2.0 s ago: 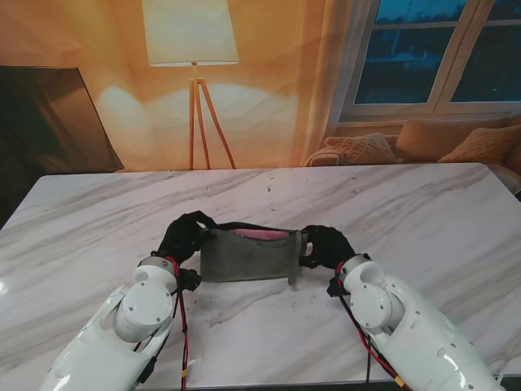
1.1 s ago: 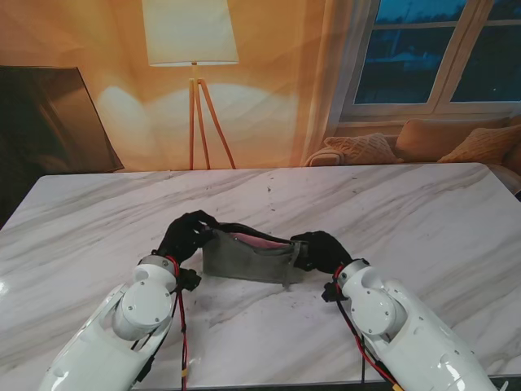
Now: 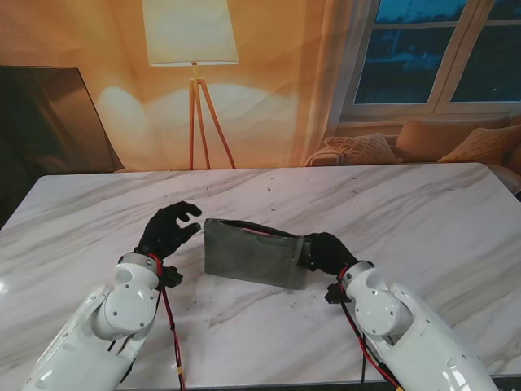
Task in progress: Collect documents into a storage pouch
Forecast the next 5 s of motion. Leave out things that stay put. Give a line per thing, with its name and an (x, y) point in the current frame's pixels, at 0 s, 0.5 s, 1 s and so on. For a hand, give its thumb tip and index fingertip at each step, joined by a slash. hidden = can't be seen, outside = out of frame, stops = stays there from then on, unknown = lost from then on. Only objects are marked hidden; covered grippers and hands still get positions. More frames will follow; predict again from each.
left black-gloved robot hand: (199, 226)/(200, 213) (221, 238)/(227, 228) (253, 263)/(265, 241) (264, 283)/(277, 265) (273, 290)/(284, 270) (276, 291)/(283, 271) (266, 282)/(267, 266) (256, 272)/(252, 261) (254, 258)/(248, 249) (250, 248)/(244, 239) (243, 242)/(237, 233)

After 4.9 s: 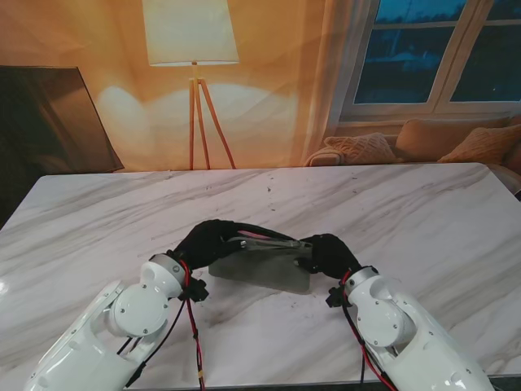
left black-gloved robot hand: (244, 243)/(239, 234) (235, 240)/(227, 231) (233, 231)/(225, 223) (232, 220)/(224, 215) (228, 220)/(221, 216) (223, 222)/(217, 217) (219, 223)/(213, 218) (228, 222)/(221, 217) (236, 221)/(229, 216) (227, 222)/(219, 217) (210, 224)/(201, 218)
right black-gloved robot hand: (296, 262)/(300, 242) (295, 263)/(297, 245) (293, 267)/(295, 248) (292, 271)/(294, 251) (292, 273)/(293, 252) (293, 272)/(294, 251) (293, 270)/(295, 249) (294, 270)/(294, 247) (292, 261)/(290, 242) (293, 257)/(292, 242) (296, 257)/(295, 242)

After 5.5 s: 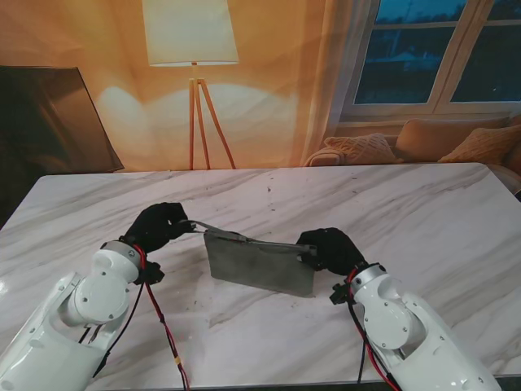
gray zippered storage pouch: (260, 263) (260, 265) (258, 265) (257, 264) (257, 261) (255, 256) (256, 251) (257, 249) (259, 250) (261, 254) (262, 256)
left black-gloved robot hand: (194, 226)/(185, 220) (169, 223)/(160, 218) (157, 223)/(148, 219) (160, 226)/(154, 219) (164, 230)/(162, 218) (177, 233)/(175, 205) (185, 235)/(179, 200) (180, 239)/(174, 213) (169, 246)/(160, 236) (184, 242)/(178, 230) (207, 242)/(203, 223)
right black-gloved robot hand: (299, 257)/(297, 243) (300, 260)/(299, 246) (299, 261)/(297, 247) (297, 257)/(296, 243) (295, 253)/(295, 239) (293, 243)/(293, 229) (294, 234)/(292, 221) (296, 231)/(293, 218) (294, 231)/(291, 218) (297, 225)/(294, 209) (302, 235)/(298, 210)

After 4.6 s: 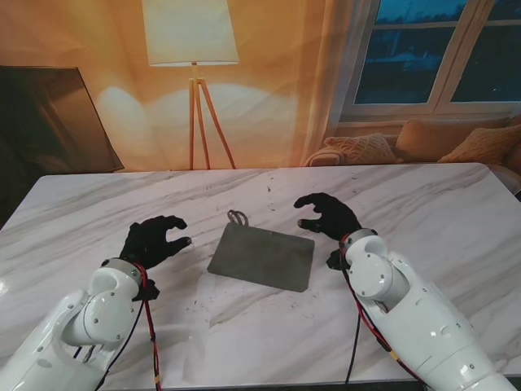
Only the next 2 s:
left black-gloved robot hand: (190, 240)/(186, 226) (213, 242)/(209, 222) (225, 245)/(223, 220) stops
right black-gloved robot hand: (299, 223)/(295, 205) (303, 239)/(299, 212) (307, 251)/(305, 220) (304, 252)/(302, 220) (302, 251)/(301, 218)

